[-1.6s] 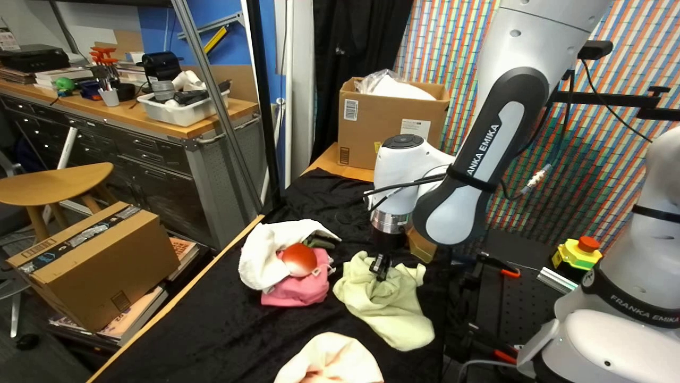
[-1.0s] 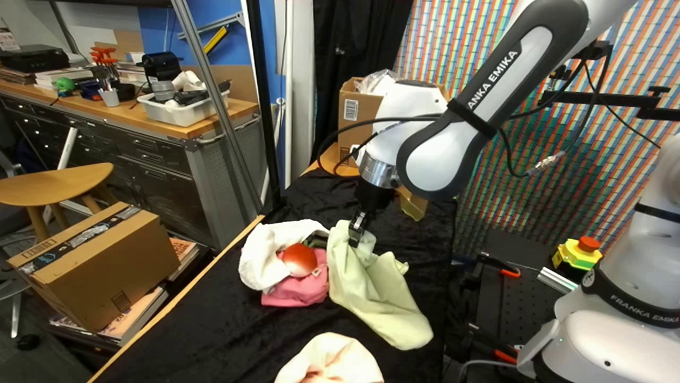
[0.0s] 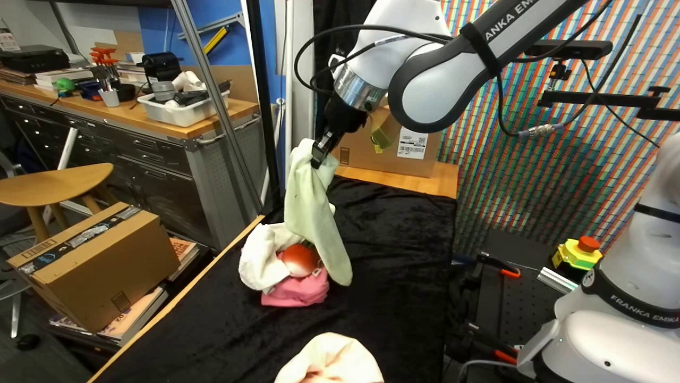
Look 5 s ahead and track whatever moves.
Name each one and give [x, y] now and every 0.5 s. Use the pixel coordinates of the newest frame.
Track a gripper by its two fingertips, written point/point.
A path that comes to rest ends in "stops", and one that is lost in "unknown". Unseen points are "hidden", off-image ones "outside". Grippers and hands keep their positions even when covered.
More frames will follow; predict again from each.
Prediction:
light green cloth: [314, 213] [308, 229] [303, 243] [303, 244] [303, 244] [303, 244] hidden hidden hidden hidden hidden
gripper: [315, 164]/[314, 165] [307, 181]/[306, 183] [307, 185]/[298, 201] [325, 187]/[311, 213] [335, 216]/[328, 249] [339, 267]/[336, 311] [334, 323]/[330, 378] [322, 347]/outside [323, 353]/outside [323, 354]/outside [313, 338]/outside

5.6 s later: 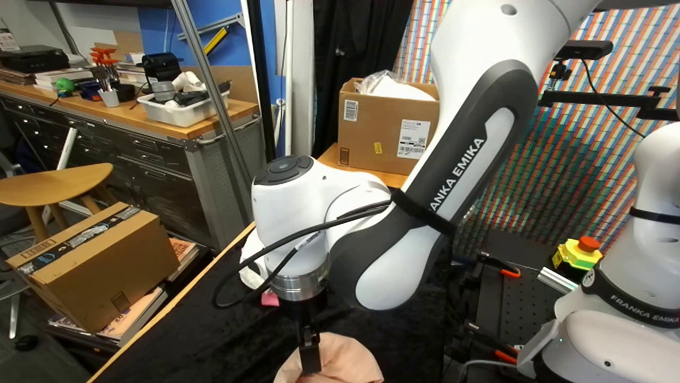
peach cloth: [330, 366] [330, 366] [330, 366] [330, 366] [329, 363] [313, 342] [297, 320] [282, 273] [281, 235] [288, 234] [288, 247]
gripper: [307, 321]/[312, 366] [310, 317]/[315, 360] [314, 321]/[319, 363] [315, 328]/[321, 370] [316, 337]/[318, 354] [307, 324]/[307, 327] [290, 272]/[290, 275] [274, 206]/[273, 208] [279, 173]/[278, 174] [293, 172]/[292, 174] [300, 173]/[291, 185]

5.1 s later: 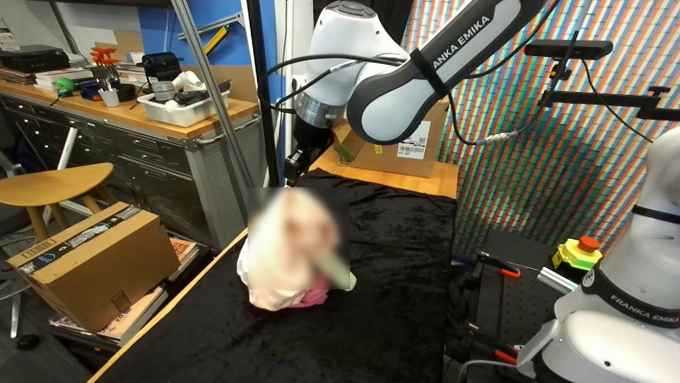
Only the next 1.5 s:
gripper: [301, 171]/[291, 185] [328, 154]/[310, 176] [368, 125]/[353, 149] [407, 106]/[397, 129]

